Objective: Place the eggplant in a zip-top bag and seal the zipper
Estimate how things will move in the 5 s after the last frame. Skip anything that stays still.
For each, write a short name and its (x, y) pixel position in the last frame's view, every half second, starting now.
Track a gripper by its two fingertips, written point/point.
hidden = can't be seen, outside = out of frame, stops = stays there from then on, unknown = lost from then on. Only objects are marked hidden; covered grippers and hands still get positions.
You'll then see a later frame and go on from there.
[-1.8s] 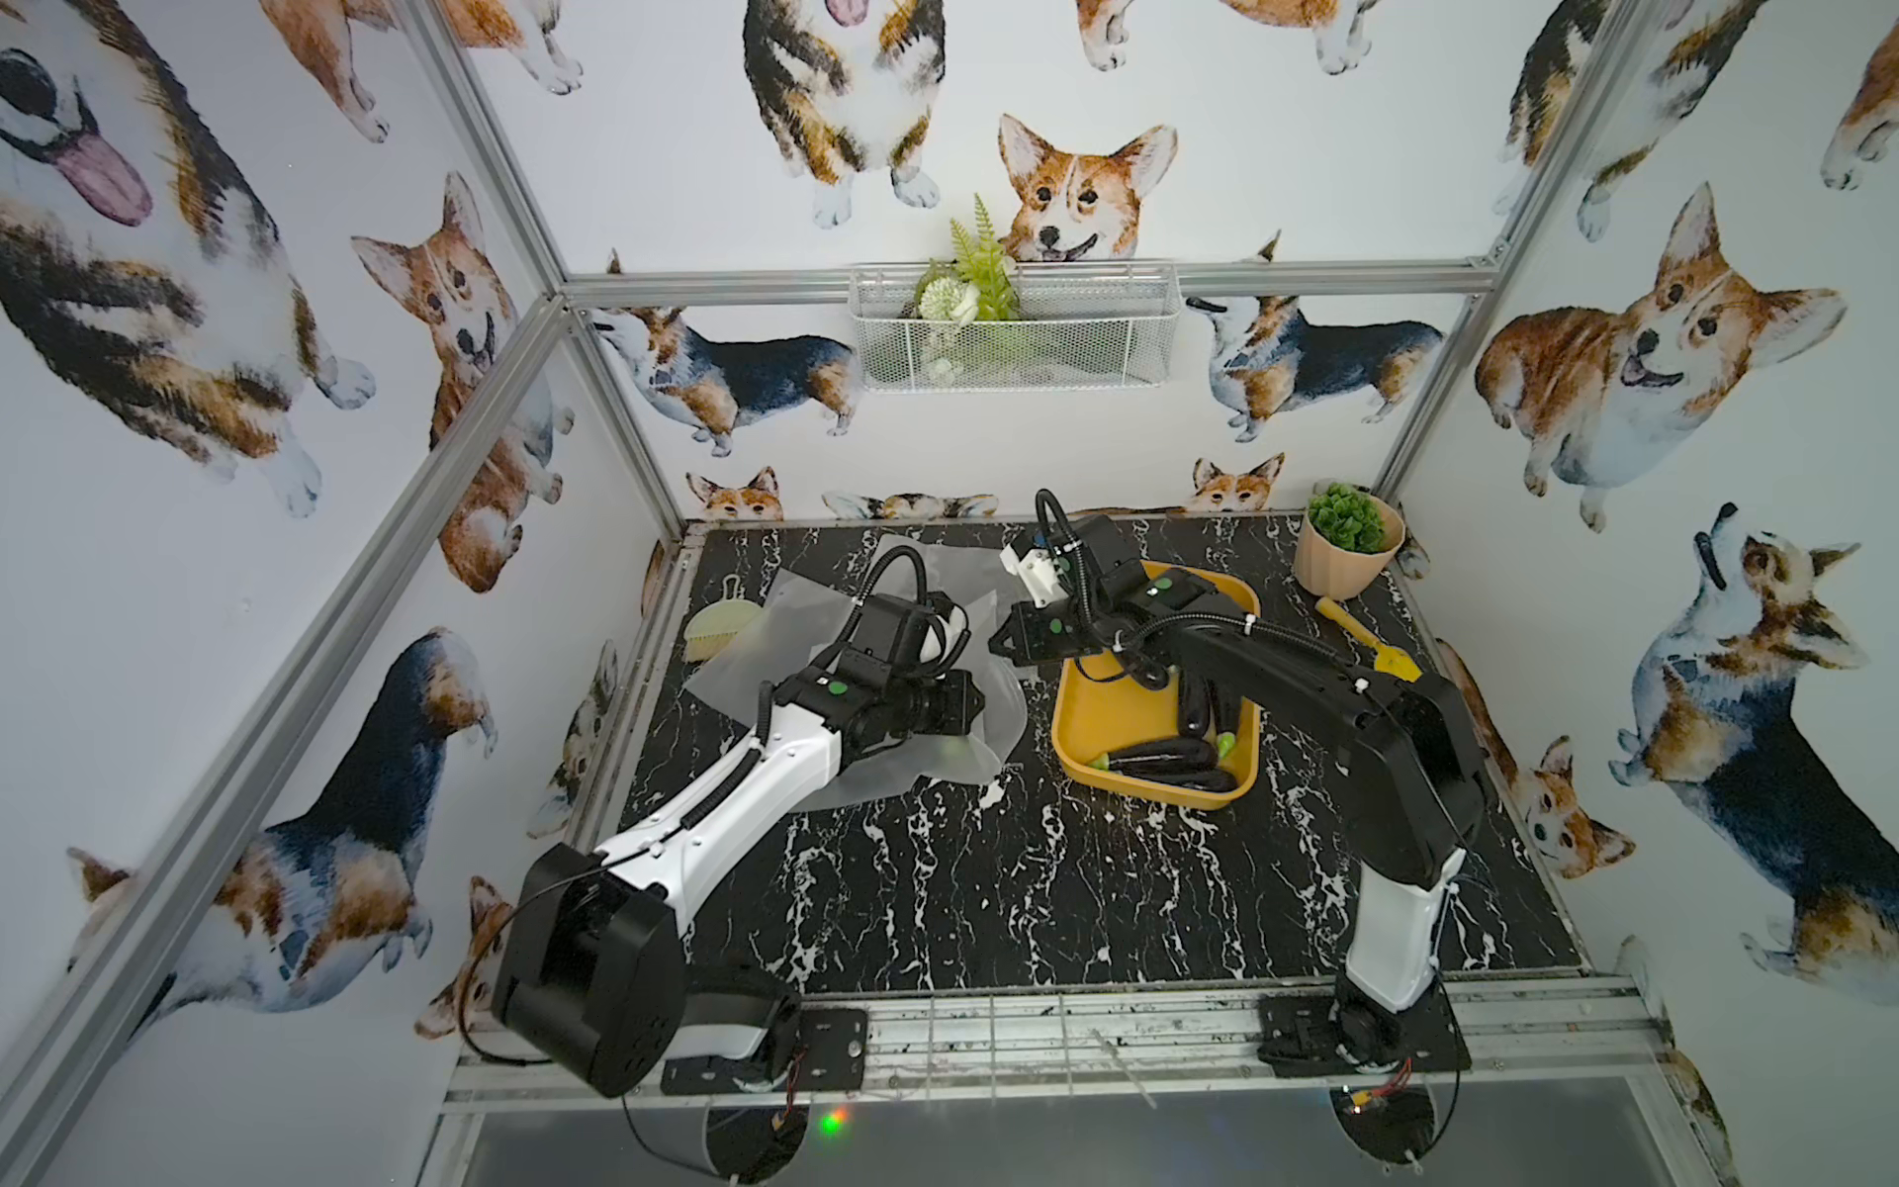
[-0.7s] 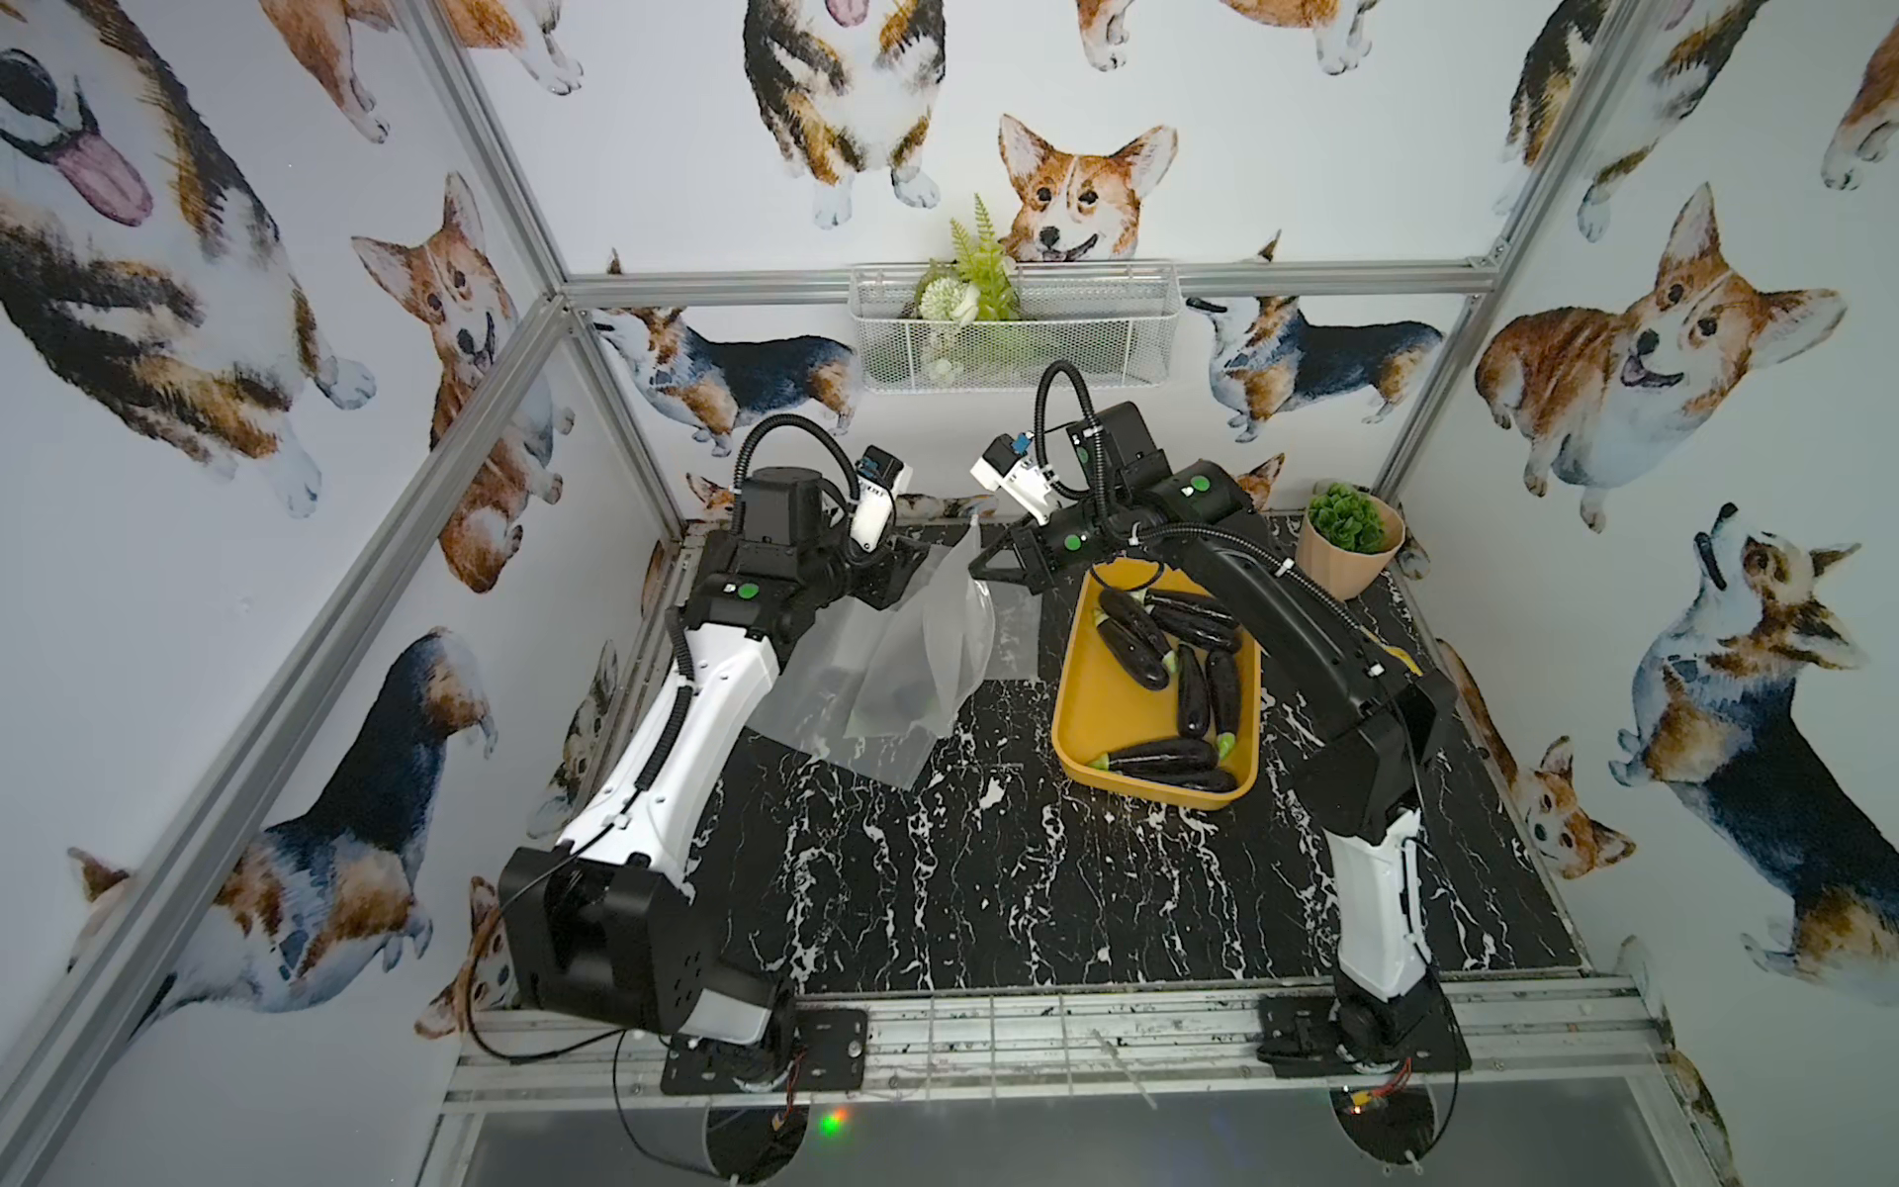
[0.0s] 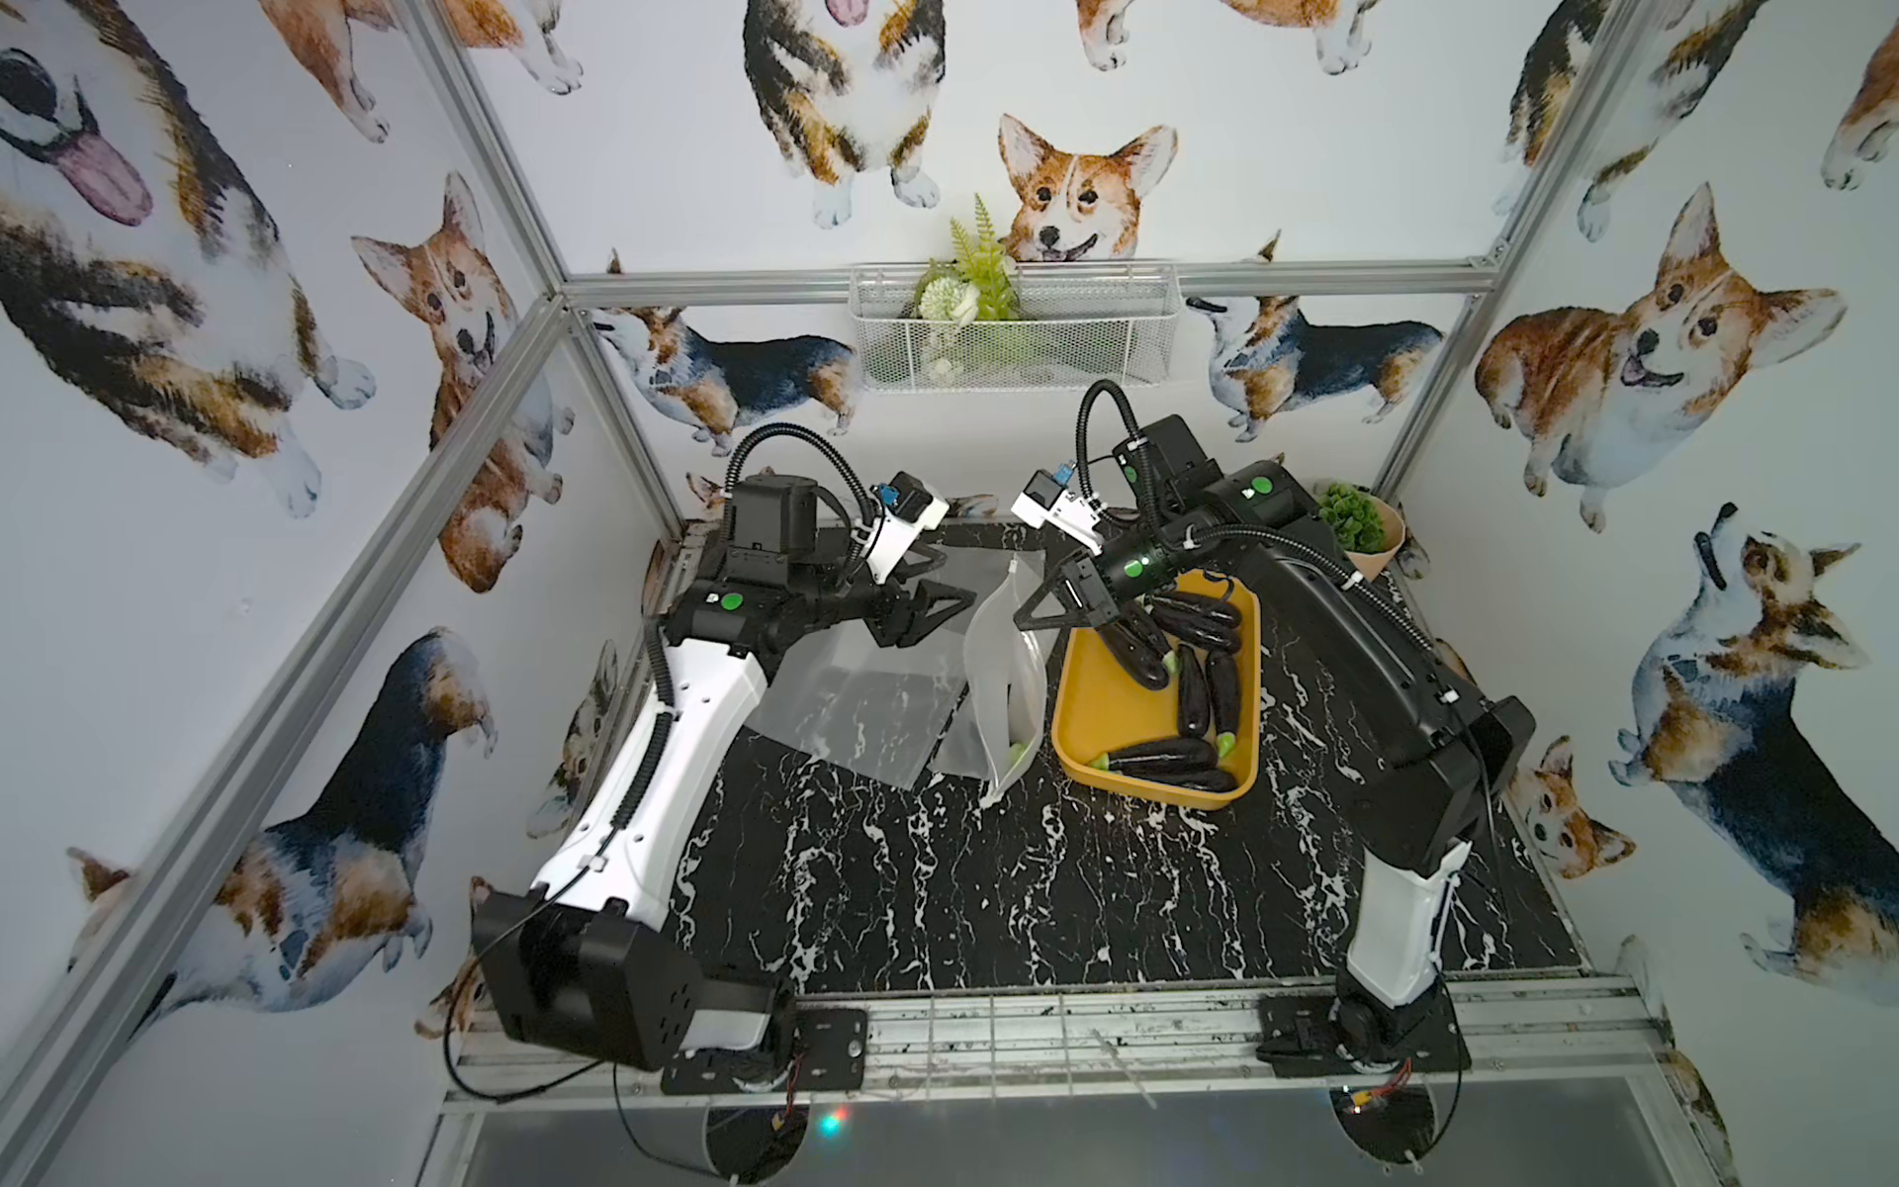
translucent zip-top bag: (1006, 677) (949, 691) (952, 692) (954, 694) (957, 692) (966, 682) (967, 691) stops
robot's left gripper: (946, 560)/(972, 597) (975, 574)/(1000, 602) (962, 585)/(1002, 598) (967, 586)/(983, 588) (979, 588)/(981, 588) (989, 589)/(989, 589) (994, 609)/(994, 609) (995, 620)/(995, 620) (987, 609)/(987, 609) (988, 606)/(988, 607) (971, 551)/(996, 573)
robot's right gripper: (1016, 623)/(1016, 623) (1003, 613)/(1003, 613) (985, 604)/(985, 604) (978, 608)/(978, 608) (981, 601)/(984, 601) (1053, 593)/(1064, 571) (1021, 625)/(1020, 582) (1008, 610)/(1006, 590) (1019, 624)/(1016, 609) stops

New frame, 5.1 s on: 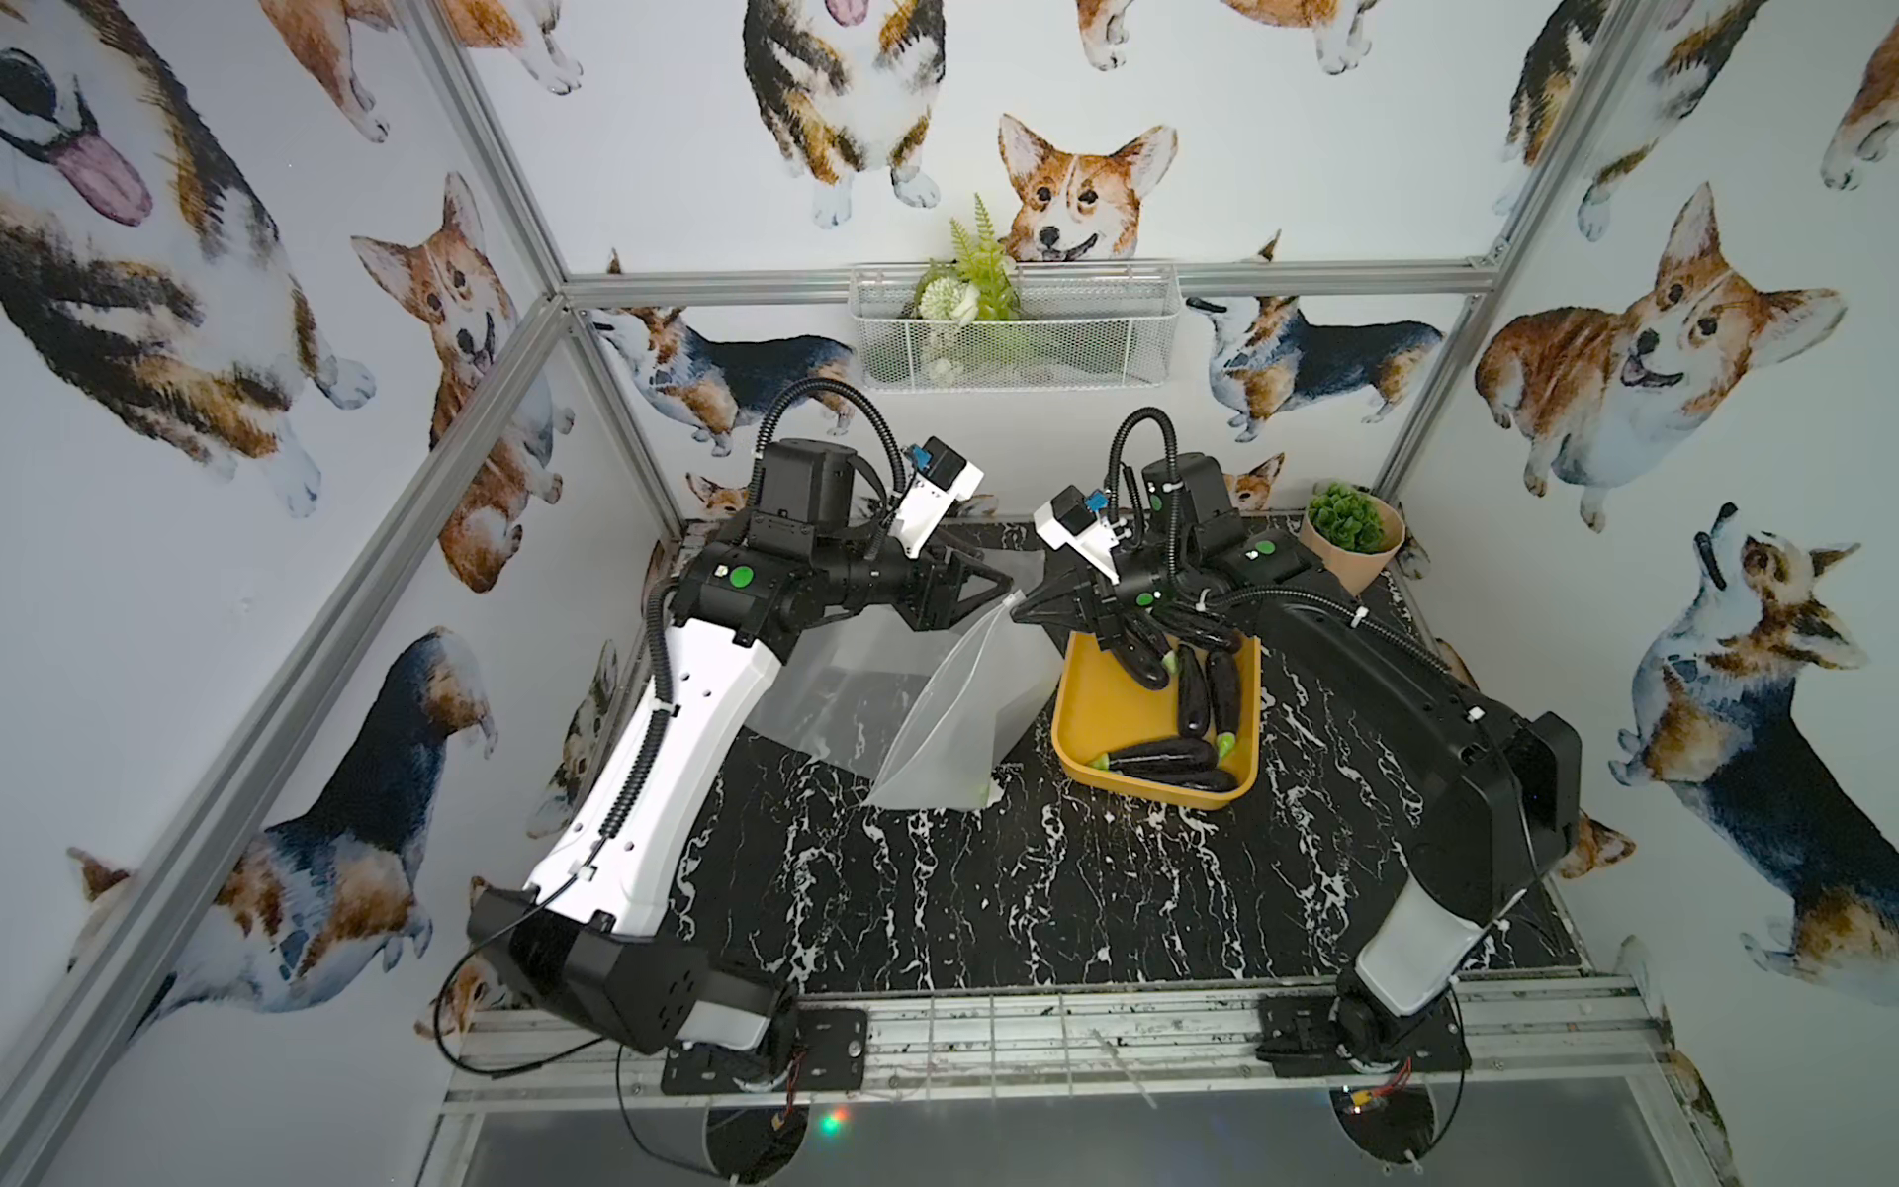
robot's left gripper: (983, 559)/(1009, 583) (1010, 582)/(1024, 597) (1004, 592)/(1009, 597) (1002, 596)/(1004, 598) (1005, 606)/(1006, 608) stops
robot's right gripper: (1012, 615)/(1012, 614) (1007, 608)/(1007, 608) (1006, 606)/(1006, 606) (1006, 608)/(1006, 602) (1001, 613)/(1001, 611) (1023, 603)/(1023, 603) (1026, 599)/(1025, 579) (1003, 602)/(1000, 582) (1004, 608)/(1004, 607) (1007, 591)/(1007, 590) (1019, 614)/(1014, 584)

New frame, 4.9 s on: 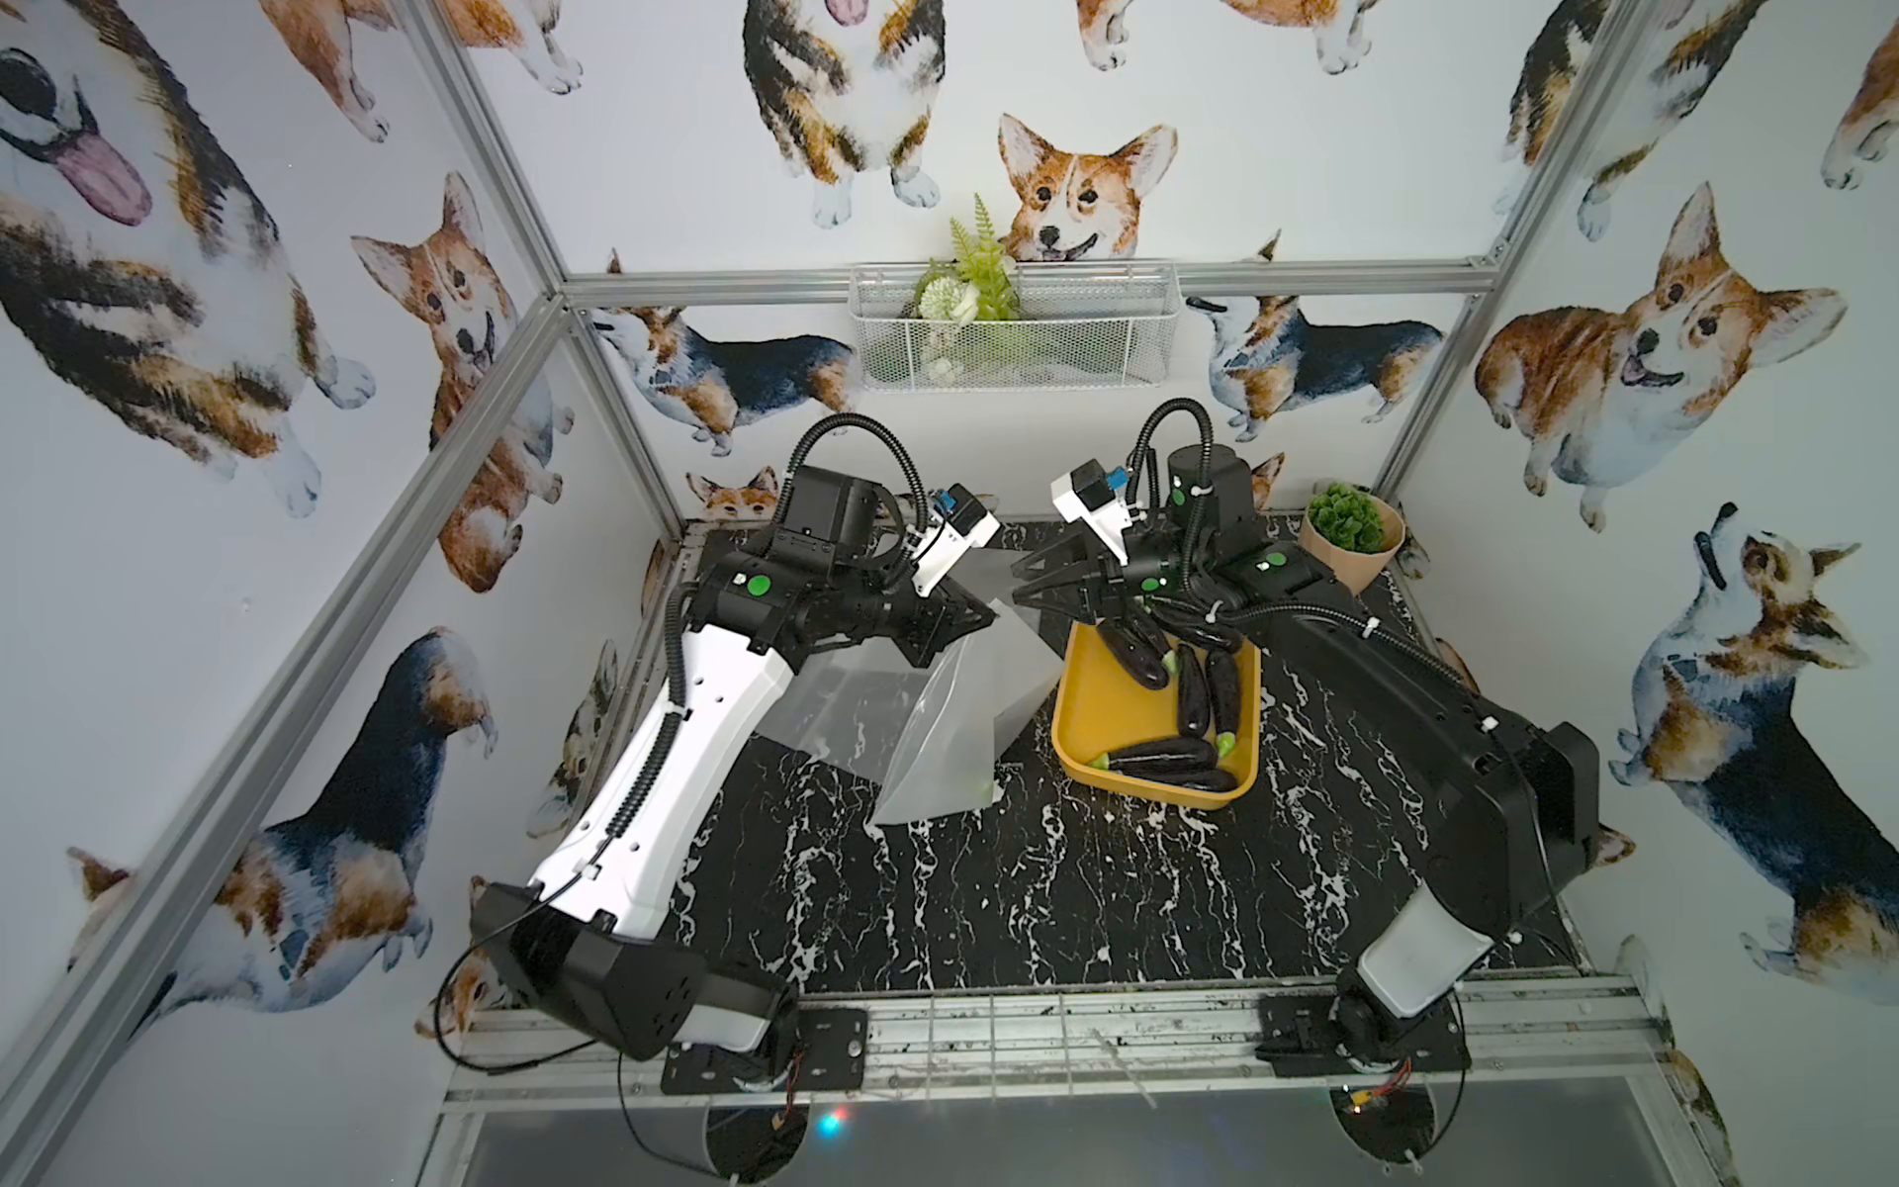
robot's right gripper: (1013, 598)/(1012, 574) (1011, 652)/(1003, 618) (1002, 634)/(1000, 627) (998, 624)/(998, 624) (997, 607)/(997, 606) (998, 605)/(997, 590) (1005, 624)/(999, 592) (1001, 617)/(1000, 615) (999, 623)/(999, 622) (994, 599)/(994, 598) (1023, 589)/(1021, 569)

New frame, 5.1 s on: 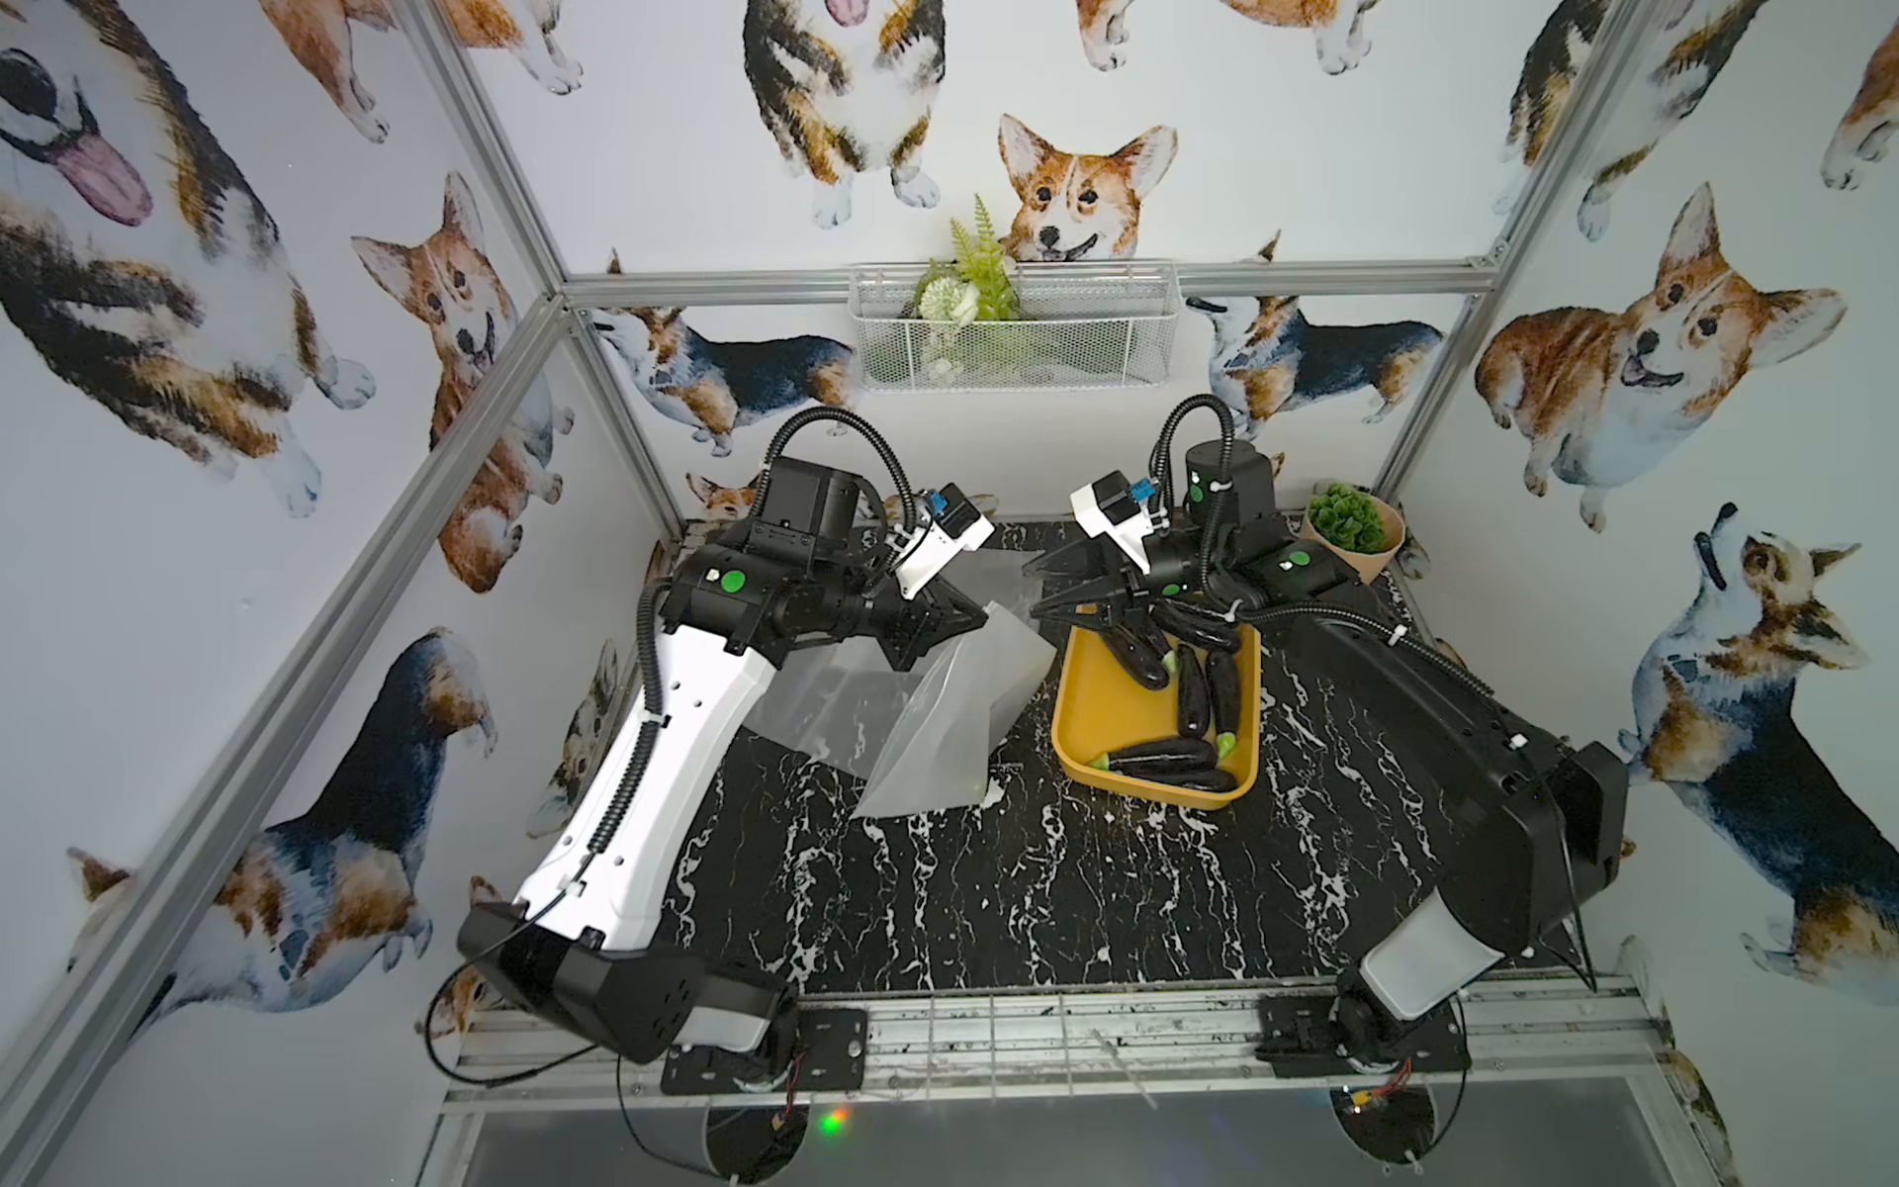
translucent zip-top bag: (955, 715) (958, 721) (958, 730) (958, 730) (960, 730) (958, 726) (961, 721) (975, 721) (969, 711) (967, 701) (974, 679)
robot's right gripper: (1031, 609)/(1025, 573) (1012, 645)/(1001, 607) (1002, 638)/(1002, 637) (1001, 640)/(1001, 640) (1001, 642)/(1001, 642) (997, 631)/(996, 631) (996, 615)/(996, 615) (998, 607)/(998, 607) (991, 599)/(991, 599) (986, 582)/(986, 582) (987, 556)/(987, 555)

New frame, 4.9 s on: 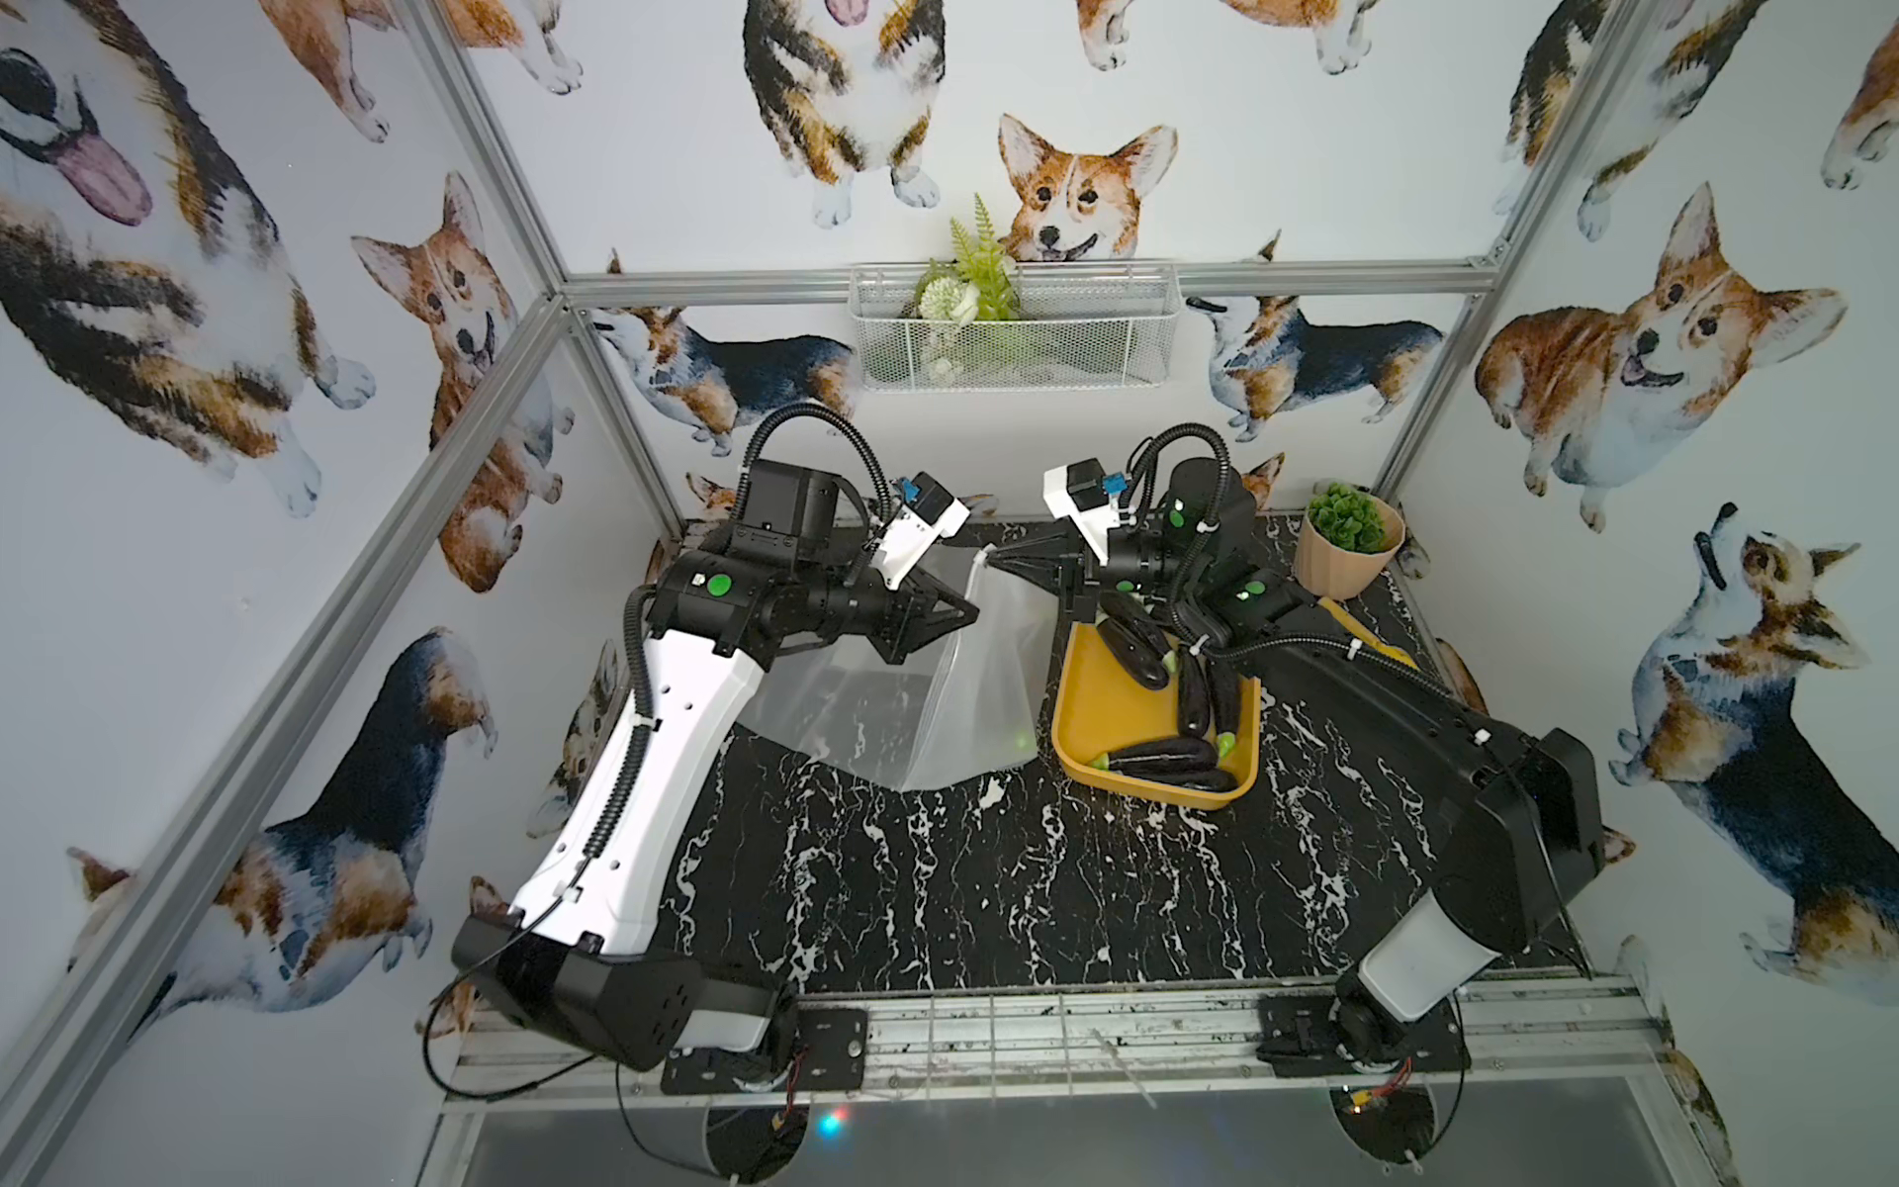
translucent zip-top bag: (976, 680) (965, 676) (955, 674) (955, 674) (955, 674) (961, 674) (964, 674) (961, 665) (961, 665) (969, 651) (982, 629)
robot's left gripper: (972, 610)/(977, 614) (940, 560)/(958, 575) (963, 551)/(978, 566) (968, 560)/(980, 572) (970, 569)/(972, 571) (961, 571)/(963, 572) (958, 577)/(960, 579) (949, 589)/(951, 591) (952, 590)/(954, 591) (942, 598)/(943, 599) (932, 603)/(933, 604)
robot's right gripper: (988, 556)/(988, 556) (984, 564)/(984, 563) (980, 570)/(980, 570) (977, 569)/(977, 569) (975, 562)/(976, 562) (976, 561)/(976, 560) (977, 560)/(977, 560) (982, 555)/(982, 555) (985, 552)/(985, 552) (1000, 538)/(1000, 537) (1032, 514)/(1032, 513)

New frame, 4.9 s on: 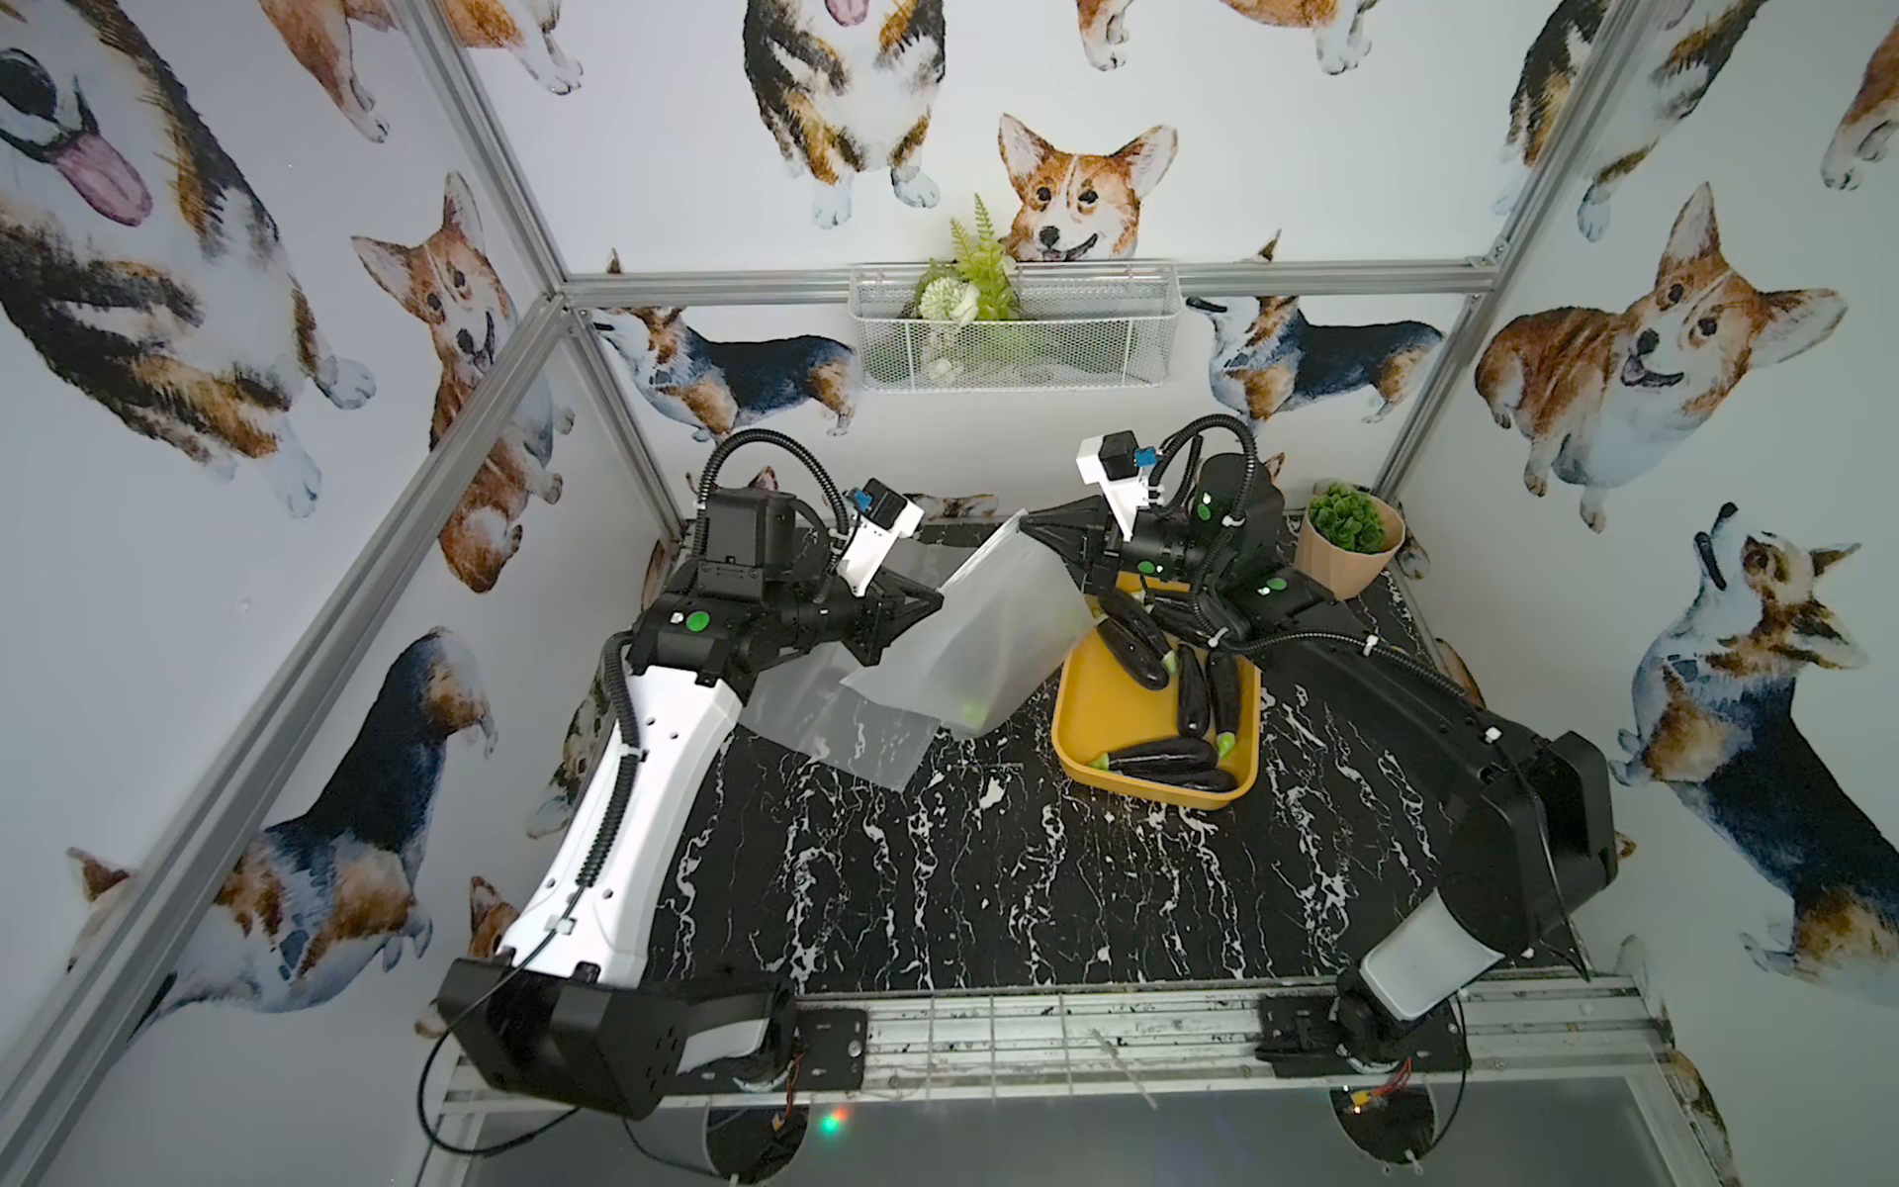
translucent zip-top bag: (979, 632) (995, 615) (1012, 597) (1015, 591) (1118, 577) (1246, 561) (1335, 661) (1411, 728) (1416, 761) (1376, 804) (1379, 816)
robot's left gripper: (935, 601)/(936, 602) (918, 605)/(920, 606) (913, 606)/(914, 607) (908, 606)/(910, 606) (953, 557)/(954, 559) (1151, 591)/(1153, 592) (1344, 714)/(1346, 716) (1402, 694)/(1404, 696) (1390, 695)/(1391, 697) (1299, 666)/(1312, 673) (1150, 550)/(1194, 563)
robot's right gripper: (1026, 518)/(1026, 517) (1062, 492)/(1062, 492) (1088, 483)/(1088, 483) (1092, 479)/(1092, 479) (1072, 440)/(1072, 440) (1354, 468)/(1355, 468) (1527, 640)/(1528, 640) (1563, 639)/(1564, 639) (1575, 662)/(1576, 662) (1492, 684)/(1495, 685) (1373, 611)/(1457, 624)

